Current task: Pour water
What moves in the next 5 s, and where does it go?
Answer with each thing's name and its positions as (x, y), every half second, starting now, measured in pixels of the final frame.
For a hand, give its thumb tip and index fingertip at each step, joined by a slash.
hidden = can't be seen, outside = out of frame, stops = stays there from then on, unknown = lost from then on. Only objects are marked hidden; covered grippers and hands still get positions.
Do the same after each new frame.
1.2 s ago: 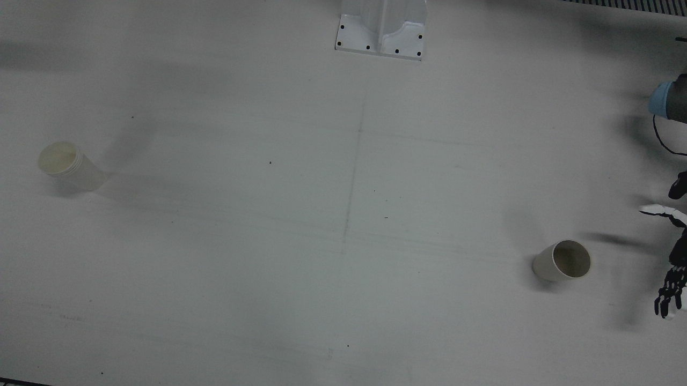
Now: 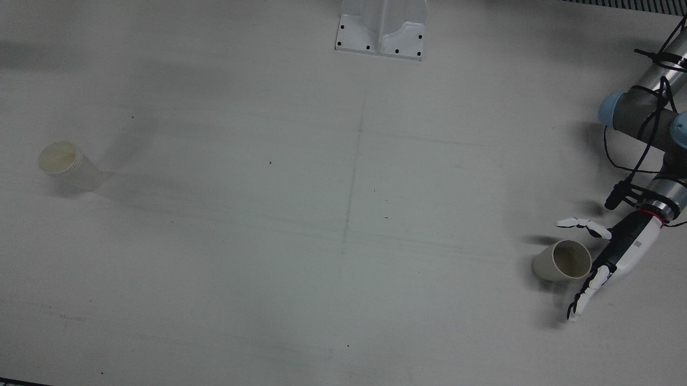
grey-beige cup: (561, 262) (557, 262) (556, 262) (559, 259) (563, 256) (551, 253) (547, 251) (545, 250) (543, 251) (540, 252) (537, 254)
left robot hand: outside outside outside outside outside outside outside (96, 144)/(61, 203) (99, 145)/(68, 199) (105, 148)/(81, 192) (111, 151)/(93, 185)
right robot hand: (556, 224)/(574, 314) (544, 234)/(548, 310) (539, 238)/(534, 302) (542, 234)/(536, 287) (545, 230)/(538, 273) (533, 223)/(524, 268) (528, 221)/(519, 267) (526, 219)/(517, 265) (523, 220)/(514, 266) (519, 223)/(511, 269) (515, 226)/(507, 271)

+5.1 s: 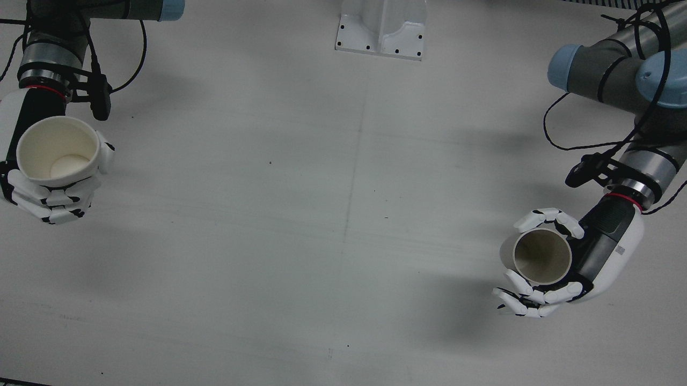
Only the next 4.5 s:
white ribbed plastic cup: (62, 157) (68, 128) (172, 107) (338, 107) (339, 133) (324, 157) (29, 119) hidden hidden hidden
grey-beige cup: (537, 254) (517, 238) (489, 221) (462, 206) (467, 206) (478, 208) (592, 242) (646, 267) (674, 278) (684, 281)
left robot hand: (112, 151)/(94, 184) (138, 142)/(119, 176) (227, 147)/(211, 179) (346, 160)/(338, 193) (342, 152)/(334, 199) (325, 143)/(317, 202) (83, 122)/(70, 153) outside outside outside
right robot hand: (514, 226)/(507, 271) (494, 212)/(483, 254) (467, 194)/(453, 233) (443, 178)/(425, 217) (447, 177)/(430, 217) (458, 178)/(441, 218) (571, 209)/(564, 257) (629, 239)/(628, 282) (663, 254)/(666, 292) (677, 256)/(682, 293)

